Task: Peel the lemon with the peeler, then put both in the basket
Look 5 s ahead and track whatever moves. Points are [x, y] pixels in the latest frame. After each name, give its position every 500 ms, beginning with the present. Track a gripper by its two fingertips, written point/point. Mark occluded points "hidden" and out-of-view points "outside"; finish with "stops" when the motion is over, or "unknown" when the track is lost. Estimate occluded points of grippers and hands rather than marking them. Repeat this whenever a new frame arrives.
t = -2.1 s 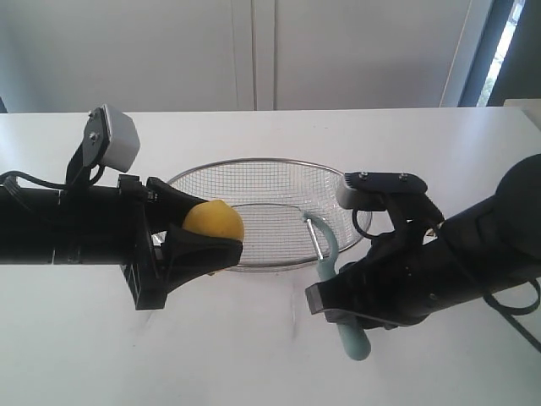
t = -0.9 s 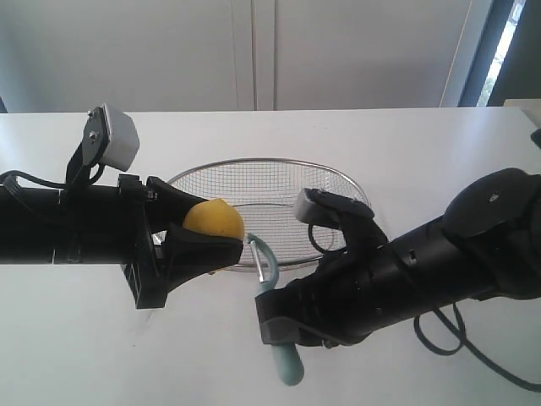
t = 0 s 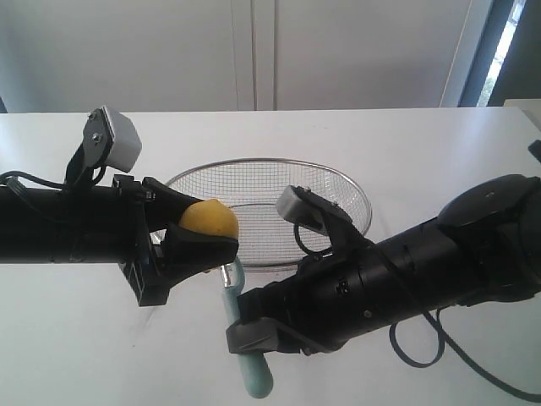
yellow lemon: [207, 233] [207, 232] [207, 233] [207, 233] [189, 234] [144, 236] [109, 242] [87, 249] [89, 249] [92, 248] [96, 247]
teal peeler: [241, 320] [250, 290] [254, 281] [258, 252] [276, 218] [318, 177] [338, 155] [336, 152] [302, 182] [290, 199] [292, 207]
robot's left gripper: [213, 216]/[238, 249] [213, 216]/[239, 249] [213, 216]/[239, 249] [213, 216]/[239, 249] [213, 216]/[239, 249] [167, 192]/[199, 226] [81, 242]/[116, 279] [82, 234]/[119, 270] [83, 233]/[119, 269] [87, 233]/[124, 268] [93, 233]/[131, 265]
robot's right gripper: [225, 344]/[245, 344] [233, 311]/[253, 310] [241, 303]/[261, 302] [248, 275]/[268, 275] [253, 257]/[274, 250] [307, 241]/[326, 224] [354, 199]/[376, 186] [333, 173]/[353, 161] [297, 203]/[313, 190] [288, 230]/[300, 215] [297, 232]/[310, 218]

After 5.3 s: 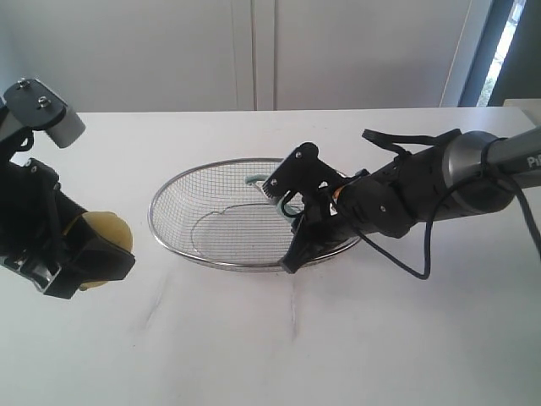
yellow lemon: [98, 247] [99, 247] [101, 246] [101, 241] [102, 239] [103, 233] [112, 217] [138, 193] [206, 180] [215, 208] [217, 221]
teal peeler: [293, 212] [293, 214] [291, 219] [285, 223] stops
robot's left gripper: [93, 233]/[131, 264] [96, 232]/[134, 263] [96, 232]/[134, 263] [97, 226]/[136, 256] [97, 224]/[136, 254] [97, 221]/[137, 250] [95, 213]/[137, 240] [129, 184]/[173, 198] [206, 168]/[243, 172] [208, 202]/[244, 205] [208, 218]/[244, 222]
robot's right gripper: [297, 236]/[310, 223] [297, 238]/[309, 225] [296, 238]/[309, 224] [289, 232]/[312, 210] [298, 182]/[327, 164] [377, 222]/[377, 222] [424, 229]/[424, 229] [427, 229]/[427, 229] [427, 229]/[427, 229] [421, 220]/[421, 220] [418, 216]/[419, 216]

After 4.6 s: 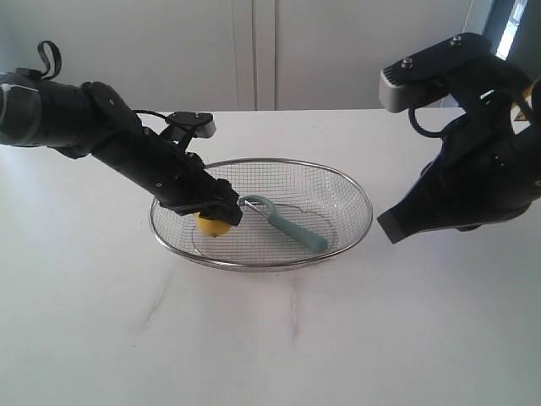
robot's left gripper: [209, 211]/[245, 215] [208, 218]/[244, 222] [208, 214]/[245, 218] [199, 153]/[236, 159] [150, 122]/[153, 123] [65, 126]/[68, 127] [41, 117]/[44, 118] [41, 117]/[44, 118] outside outside outside

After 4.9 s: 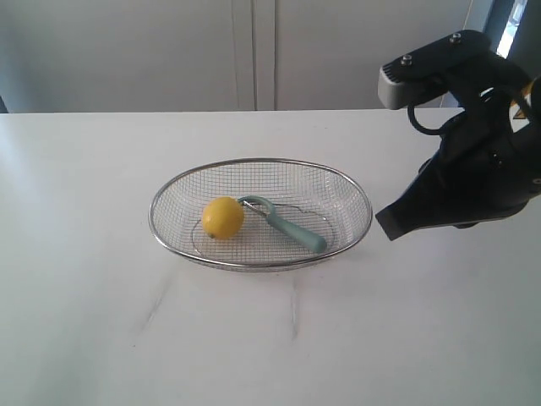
robot's right gripper: [417, 214]/[417, 214] [417, 214]/[417, 214] [417, 214]/[417, 214] [417, 214]/[417, 214] [417, 214]/[417, 214] [417, 214]/[417, 214] [417, 214]/[417, 214] [419, 209]/[419, 209] outside outside outside

